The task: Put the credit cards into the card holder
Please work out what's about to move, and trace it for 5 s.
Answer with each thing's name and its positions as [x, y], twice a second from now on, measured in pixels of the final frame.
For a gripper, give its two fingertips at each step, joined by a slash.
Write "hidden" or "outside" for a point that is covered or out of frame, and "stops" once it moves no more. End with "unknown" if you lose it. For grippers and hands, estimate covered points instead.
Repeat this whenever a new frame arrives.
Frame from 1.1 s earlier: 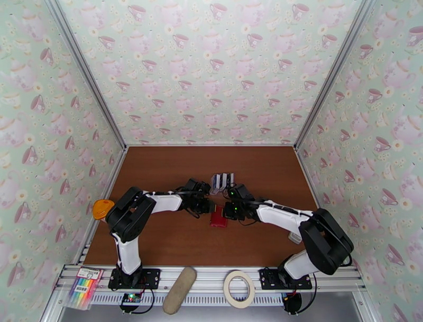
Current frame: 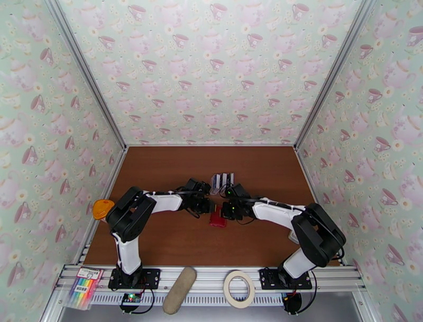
left gripper: [215, 208]/[215, 209] [215, 208]/[215, 209] [215, 208]/[215, 209] [215, 208]/[215, 209] [215, 208]/[214, 210] [214, 209]/[214, 210] [212, 208]/[212, 209] [210, 206]/[209, 207] [208, 204]/[208, 205] [205, 200]/[204, 202] [199, 193]/[198, 194]
right gripper: [220, 211]/[221, 213] [219, 211]/[220, 213] [218, 211]/[219, 212] [217, 210]/[218, 212] [220, 208]/[221, 210] [222, 208]/[223, 209] [222, 209]/[222, 210] [220, 208]/[221, 209] [220, 207]/[221, 208] [229, 195]/[230, 196] [242, 185]/[244, 186]

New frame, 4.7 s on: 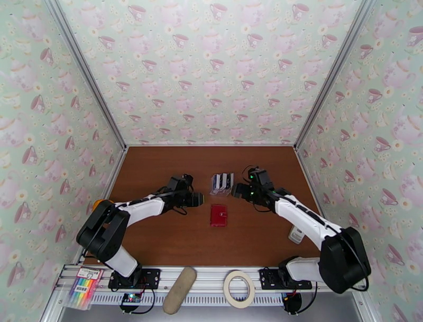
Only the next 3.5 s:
left gripper: [204, 199]/[203, 200] [196, 189]/[195, 190] [166, 174]/[165, 176] [159, 181]/[147, 182] [161, 185]/[135, 186] stops
right gripper: [232, 190]/[233, 191] [249, 181]/[251, 183] [257, 178]/[258, 180] [257, 178]/[259, 179] [258, 178]/[261, 178] [259, 180]/[263, 180] [260, 180]/[277, 182] [260, 180]/[284, 182]

